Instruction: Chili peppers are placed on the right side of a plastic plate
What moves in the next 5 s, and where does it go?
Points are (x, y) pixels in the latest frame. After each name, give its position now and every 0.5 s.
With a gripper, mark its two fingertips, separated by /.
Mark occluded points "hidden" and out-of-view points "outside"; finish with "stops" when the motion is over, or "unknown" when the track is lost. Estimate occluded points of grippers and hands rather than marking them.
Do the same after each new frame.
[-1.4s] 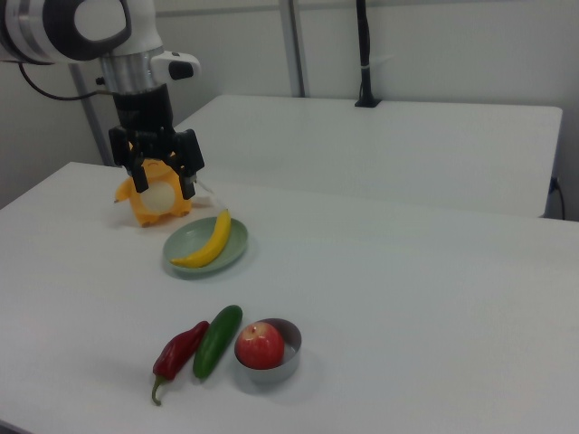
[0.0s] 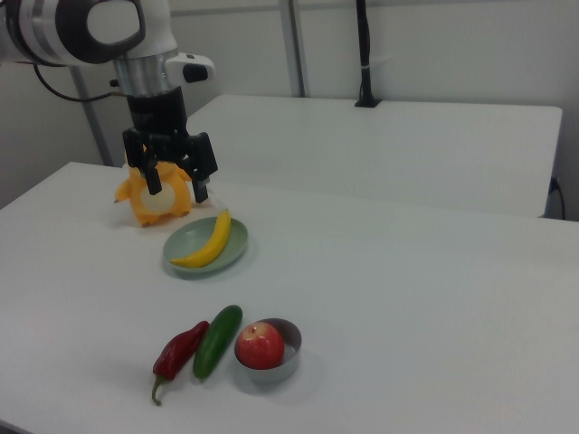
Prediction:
red chili pepper: (178, 354) (178, 354) (178, 354) (178, 354) (178, 354) (178, 354) (177, 354) (174, 354) (167, 344) (166, 317) (186, 242)
gripper: (201, 201)/(159, 194) (200, 201)/(158, 194) (199, 205)/(157, 198) (187, 250)/(145, 241) (187, 310)/(146, 299) (183, 334)/(146, 322) (184, 352)/(151, 340) (176, 362)/(148, 352) (167, 363)/(151, 357) (157, 333)/(140, 328) (157, 234)/(141, 230)

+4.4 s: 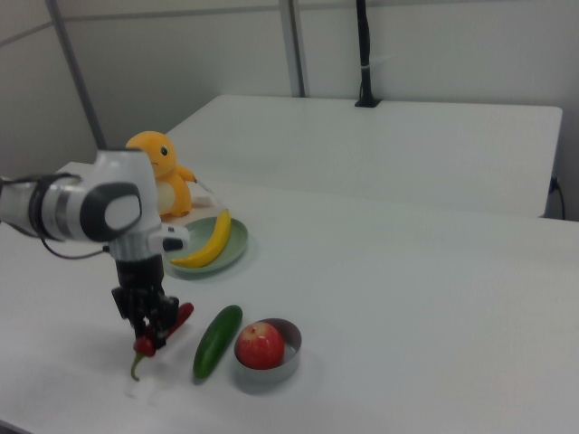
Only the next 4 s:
red chili pepper: (161, 334) (181, 260) (201, 185) (228, 204) (255, 223) (281, 241) (282, 245) stops
gripper: (160, 349)/(144, 343) (154, 256)/(137, 252) (201, 201)/(185, 196) (257, 201)/(241, 197) (275, 240)/(260, 235) (283, 256)/(268, 251) (295, 256)/(264, 247) (282, 224)/(249, 216) (232, 210)/(197, 203)

